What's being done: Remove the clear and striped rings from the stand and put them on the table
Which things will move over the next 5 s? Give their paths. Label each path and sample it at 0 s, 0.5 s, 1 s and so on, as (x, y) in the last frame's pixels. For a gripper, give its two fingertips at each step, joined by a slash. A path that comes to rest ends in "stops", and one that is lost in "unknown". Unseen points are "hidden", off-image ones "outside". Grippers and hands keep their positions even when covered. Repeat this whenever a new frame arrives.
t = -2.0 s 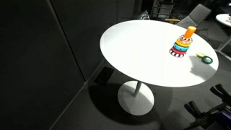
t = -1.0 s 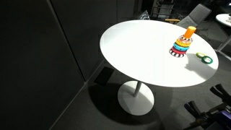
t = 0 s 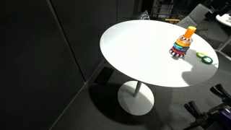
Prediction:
small black and white striped ring: (187, 38) (187, 38) (187, 38) (187, 38) (187, 38) (187, 38) (187, 38) (187, 38) (187, 38) (188, 35) (192, 28)
clear ring with beads: (185, 40) (185, 40) (185, 40) (185, 40) (185, 40) (185, 40) (185, 40) (185, 40) (185, 40) (187, 37) (191, 31)
gripper: (219, 16)/(206, 18) (215, 18)/(202, 19) (214, 19)/(201, 20) (208, 26)/(195, 27) (202, 32)/(189, 33) (198, 35)/(186, 36) (193, 38)/(181, 38) (191, 40)/(179, 40) (190, 41)/(179, 40) (191, 37)/(180, 37) (195, 31)/(184, 31)

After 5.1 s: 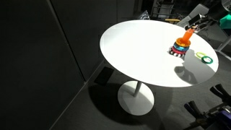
small black and white striped ring: (193, 27) (195, 23) (192, 24) (191, 29) (192, 36) (194, 44) (195, 51) (194, 57) (188, 59) (183, 61) (183, 60)
clear ring with beads: (192, 29) (194, 25) (191, 26) (190, 31) (191, 38) (193, 45) (195, 53) (197, 57) (197, 57) (197, 57) (192, 60)
gripper: (197, 30)/(185, 30) (200, 26)/(188, 26) (197, 27)/(185, 27) (196, 33)/(184, 32) (196, 39)/(184, 39) (198, 48)/(187, 49) (201, 56)/(190, 56) (203, 60)/(192, 60) (204, 59)/(193, 59) (202, 57)/(191, 57) (198, 58)/(187, 60)

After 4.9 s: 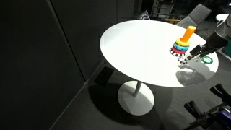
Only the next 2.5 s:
clear ring with beads: (192, 59) (188, 62) (187, 65) (189, 68) (190, 70) (191, 70)
gripper: (199, 58)/(188, 59) (193, 60)/(183, 62) (191, 63)/(181, 65) (192, 64)/(181, 66) (195, 65)/(184, 68) (200, 59)/(190, 63)

